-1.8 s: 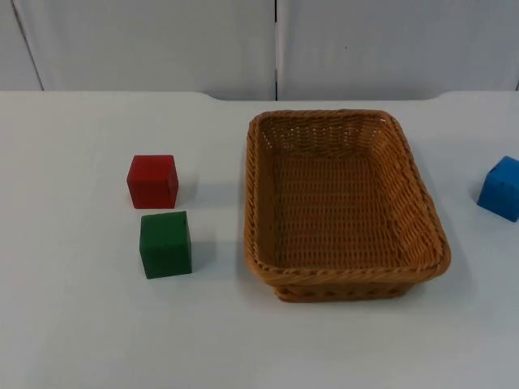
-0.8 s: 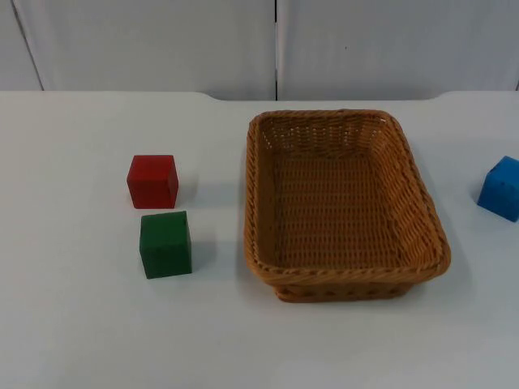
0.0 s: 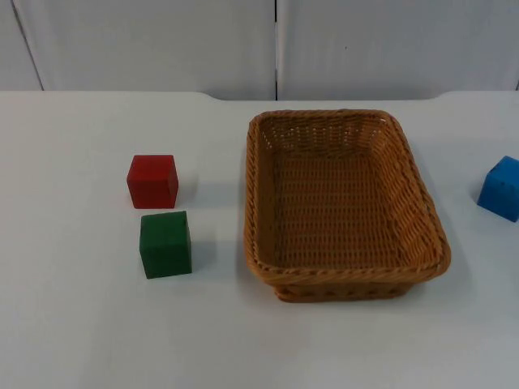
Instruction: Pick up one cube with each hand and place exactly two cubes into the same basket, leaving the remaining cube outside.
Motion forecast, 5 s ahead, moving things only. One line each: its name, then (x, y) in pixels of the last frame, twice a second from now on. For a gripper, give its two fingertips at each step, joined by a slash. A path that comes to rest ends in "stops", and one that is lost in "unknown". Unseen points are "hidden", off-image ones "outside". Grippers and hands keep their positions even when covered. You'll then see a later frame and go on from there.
red cube: (152, 182) (152, 182) (152, 182) (152, 182) (152, 182) (152, 182) (152, 182) (152, 182) (152, 182) (152, 182) (146, 160)
robot's left gripper: outside outside outside outside/(17, 29) (3, 62)/(76, 53) (91, 98)/(154, 93) (112, 135)/(170, 130) (132, 177)/(187, 173) (136, 186)/(190, 182) (142, 189)/(184, 186) (149, 190)/(179, 187)
robot's right gripper: outside outside outside outside outside outside (511, 173)/outside (496, 200)/outside (479, 217)/(513, 192) (483, 216)/(512, 194) (487, 210)/(507, 195)

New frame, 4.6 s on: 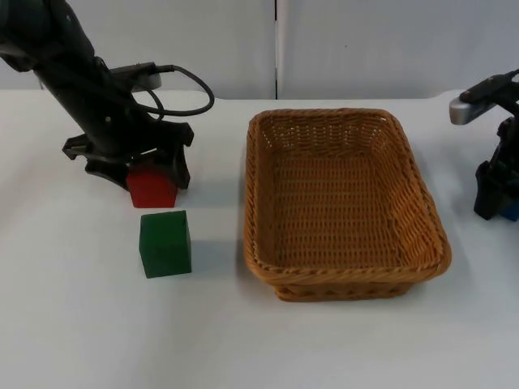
red cube: (152, 182) (144, 155) (135, 128) (125, 98) (124, 74) (161, 83) (227, 100) (272, 124) (278, 181) (282, 195) (285, 209)
blue cube: (506, 188) hidden hidden hidden hidden hidden (476, 21) (391, 48) (372, 98) (364, 118) (357, 138)
robot's left gripper: (144, 189)/(181, 186) (149, 190)/(179, 187) (145, 157)/(176, 152) (125, 98)/(159, 93) (119, 82)/(154, 77) (162, 89)/(198, 85) (235, 107)/(272, 110) (277, 129)/(315, 138) (279, 179)/(313, 190) (288, 205)/(321, 216) (290, 207)/(323, 218)
robot's right gripper: (485, 214)/(509, 195) (487, 210)/(507, 195) (498, 160)/outside outside outside (514, 62)/outside (435, 35)/(464, 24) (354, 64)/(381, 54) (341, 110)/(367, 101) (326, 131)/(351, 121) (324, 151)/(348, 141)

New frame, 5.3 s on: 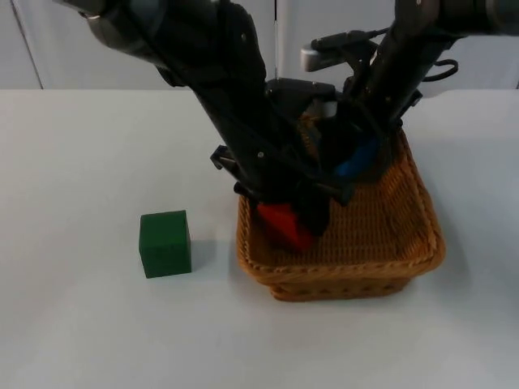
brown wicker basket: (337, 205) (330, 207) (323, 208) stops
robot's left gripper: (289, 218)/(321, 229) (284, 221)/(328, 235) (287, 208)/(333, 221) (290, 143)/(339, 156) (275, 58)/(329, 71) (263, 38)/(320, 51) (228, 43)/(288, 60) (173, 44)/(236, 67) (80, 27)/(151, 54) outside outside
robot's right gripper: (324, 161)/(348, 151) (323, 161)/(348, 152) (319, 162)/(351, 150) (324, 85)/(358, 72) (343, 1)/outside (366, 9)/outside (406, 14)/(450, 2) (489, 38)/outside outside outside outside

